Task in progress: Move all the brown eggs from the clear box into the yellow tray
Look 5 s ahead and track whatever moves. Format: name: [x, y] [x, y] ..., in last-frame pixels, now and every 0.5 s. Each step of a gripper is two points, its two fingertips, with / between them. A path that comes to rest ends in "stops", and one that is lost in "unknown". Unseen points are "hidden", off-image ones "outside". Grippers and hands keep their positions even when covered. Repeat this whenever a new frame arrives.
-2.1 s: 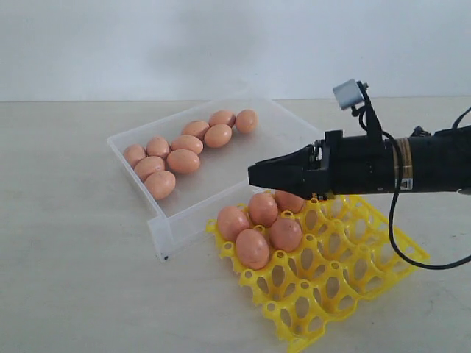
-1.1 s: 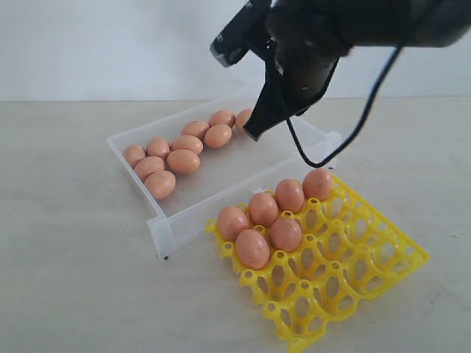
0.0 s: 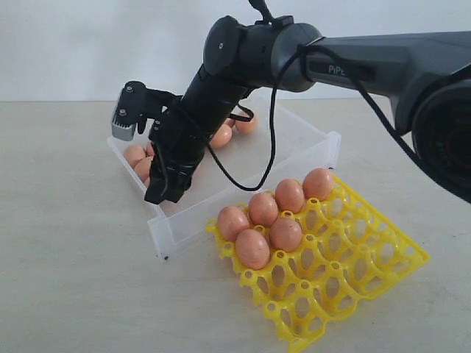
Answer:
brown egg: hidden [183, 161] [183, 161] [183, 161] [183, 160] [184, 157] [189, 150] [210, 124] [230, 99] [291, 104] [327, 123]
robot's right gripper: [151, 199]/[156, 174] [206, 192]/[209, 165] [237, 131]/[253, 116] [209, 139]/[219, 120] [185, 159]/[191, 137] [188, 172]/[193, 154] [194, 162]/[204, 148] [222, 145]/[232, 136] [233, 111]/[245, 105] [299, 109]/[319, 99] [316, 136]/[340, 127]

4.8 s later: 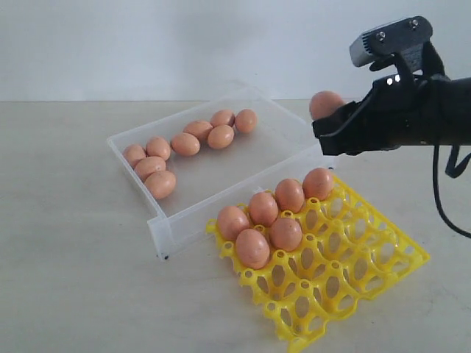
brown egg: [327, 107] [327, 146] [352, 108] [329, 79] hidden hidden [334, 104] [300, 185] [303, 194] [306, 197] [307, 201]
robot's right gripper: [318, 127]/[342, 115] [317, 164]/[341, 156] [340, 124]/[366, 117] [326, 96]/[346, 74] outside outside/[381, 9] [329, 114]/[337, 113] [298, 199]/[307, 193] [297, 209]/[307, 202] [301, 208]/[313, 202] [305, 215]/[318, 209]

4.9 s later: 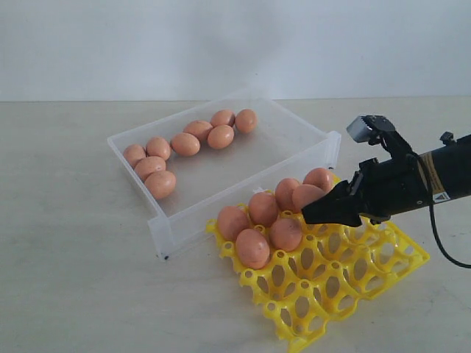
brown egg: [309, 199] [300, 207] [307, 218] stops
robot's right gripper: [305, 215]/[318, 209] [288, 226]/[306, 215] [291, 219]/[310, 207] [292, 141]/[315, 132] [263, 134]/[263, 134] [329, 68]/[329, 68] [202, 161]/[203, 160] [192, 173]/[188, 141] [196, 125]/[215, 104] [217, 119]/[244, 114] [221, 97]/[246, 110]

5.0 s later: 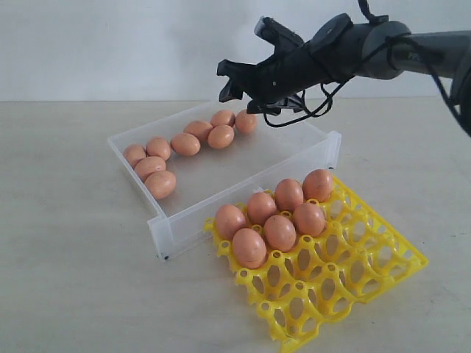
brown egg: [220, 137] [220, 137] [222, 138] [226, 139] [237, 141] [246, 148] [255, 151] [258, 154] [261, 153] [287, 154] [344, 157]
robot's right gripper: [222, 96]/[247, 107] [215, 120]/[237, 136] [219, 126]/[236, 139] [217, 129]/[233, 140] [240, 123]/[241, 123] [237, 123]/[245, 121] [242, 149]/[254, 130] [242, 149]/[259, 133] [246, 159]/[262, 146] [247, 142]/[266, 136] [345, 119]/[372, 122]

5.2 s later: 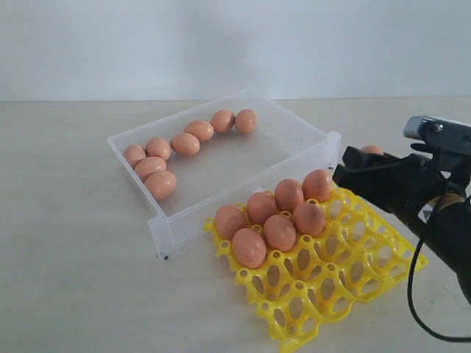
brown egg: [370, 159] [349, 180] [347, 188] [346, 197] [335, 196] [334, 203] [335, 207] stops
robot's right gripper: [345, 155]/[372, 159] [316, 143]/[335, 140] [331, 200]/[343, 189] [330, 193]/[343, 184] [310, 194]/[324, 182] [311, 199]/[334, 183] [311, 156]/[336, 143] [316, 210]/[316, 210] [289, 85]/[289, 85] [248, 39]/[248, 39] [284, 62]/[284, 62]

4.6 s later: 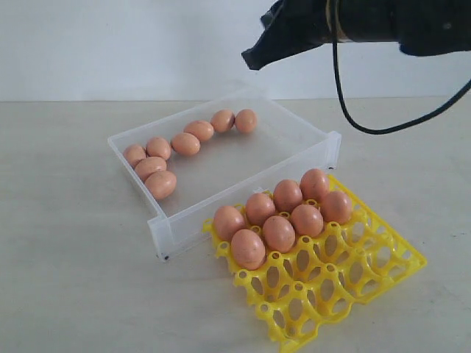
brown egg: [160, 185] [160, 185] [160, 185] [160, 185] [160, 185] [161, 186] [161, 189] [159, 190] [171, 177] [236, 151] [354, 98]
robot's right gripper: [265, 20]/[265, 20] [253, 59]/[253, 59] [204, 157]/[204, 157] [184, 174]/[184, 172] [171, 179]/[166, 148] [165, 192]/[163, 162] [167, 202]/[166, 173] [162, 204]/[162, 182] [164, 185]/[172, 167] [221, 160]/[233, 148] [333, 120]/[357, 111]

